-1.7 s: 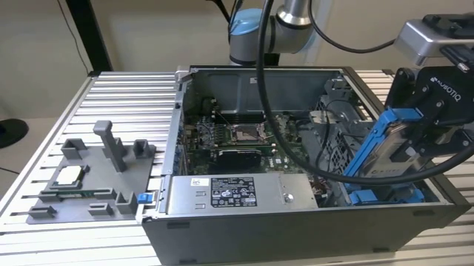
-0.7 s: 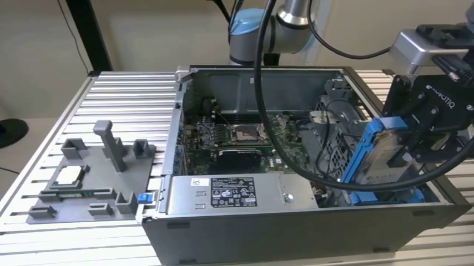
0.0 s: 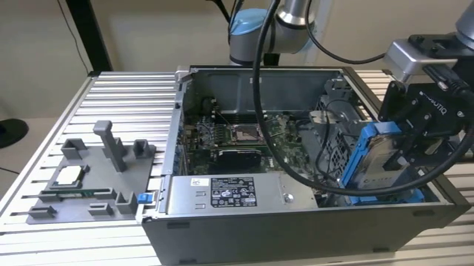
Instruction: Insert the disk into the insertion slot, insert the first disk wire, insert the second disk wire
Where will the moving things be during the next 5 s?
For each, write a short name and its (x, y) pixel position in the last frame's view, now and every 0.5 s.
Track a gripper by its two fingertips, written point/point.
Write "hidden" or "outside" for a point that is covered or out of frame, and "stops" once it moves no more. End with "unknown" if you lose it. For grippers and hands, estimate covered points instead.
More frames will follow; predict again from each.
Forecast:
hard disk in blue caddy: (374, 161) (373, 162) (372, 163) (370, 179) (369, 191) stops
gripper: (384, 160)/(384, 160) (381, 161)/(381, 161) (379, 161)/(379, 161) (371, 135)/(398, 182) (375, 128)/(404, 175) (379, 121)/(409, 169) (380, 118)/(410, 165) (369, 117)/(397, 164) (366, 119)/(395, 165) (363, 116)/(393, 162) (362, 114)/(391, 160)

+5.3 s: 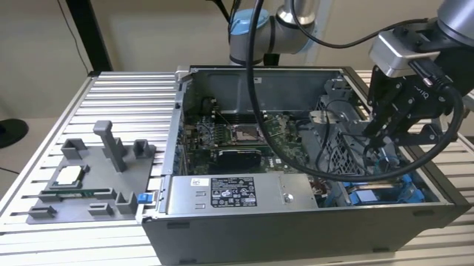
gripper: (362, 113)/(391, 158) (364, 112)/(394, 157) (367, 112)/(398, 157) (367, 113)/(399, 158) (365, 115)/(397, 160) (375, 142)/(375, 142) (375, 142)/(375, 142) (375, 142)/(375, 142) (376, 142)/(376, 142) (383, 143)/(383, 143) (389, 145)/(389, 145)

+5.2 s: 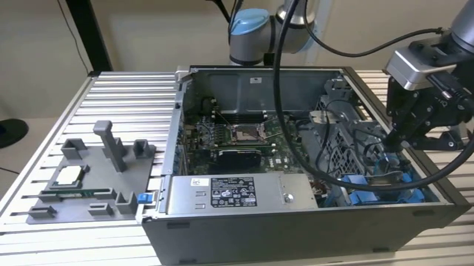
black disk wire: (364, 142) (364, 143) (364, 143) (364, 143) (364, 143) (364, 144) (363, 145) (363, 146) (365, 147) (367, 149) (368, 150)
gripper: (390, 146)/(390, 146) (390, 148)/(390, 148) (388, 150)/(388, 150) (388, 150)/(388, 150) (388, 150)/(388, 150) (387, 150)/(387, 150) (385, 152)/(385, 152) (385, 154)/(385, 154) (388, 154)/(388, 154) (392, 158)/(392, 158) (394, 163)/(394, 163)

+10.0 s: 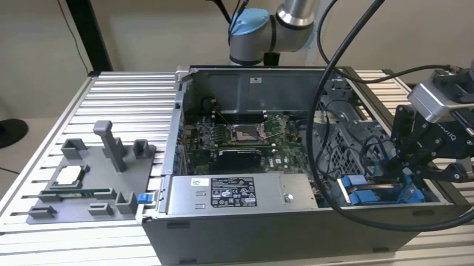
gripper: (390, 171)/(390, 171) (390, 171)/(390, 171) (391, 170)/(391, 170) (392, 170)/(392, 170) (392, 170)/(392, 170) (392, 171)/(392, 171) (391, 172)/(391, 172) (390, 172)/(390, 172) (389, 173)/(389, 173) (388, 176)/(388, 176) (379, 151)/(407, 197)

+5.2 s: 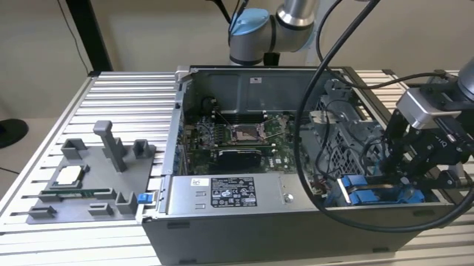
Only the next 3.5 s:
gripper: (379, 151)/(407, 196) (381, 147)/(410, 194) (386, 139)/(417, 186) (389, 136)/(421, 183) (396, 136)/(429, 182) (401, 134)/(434, 181) stops

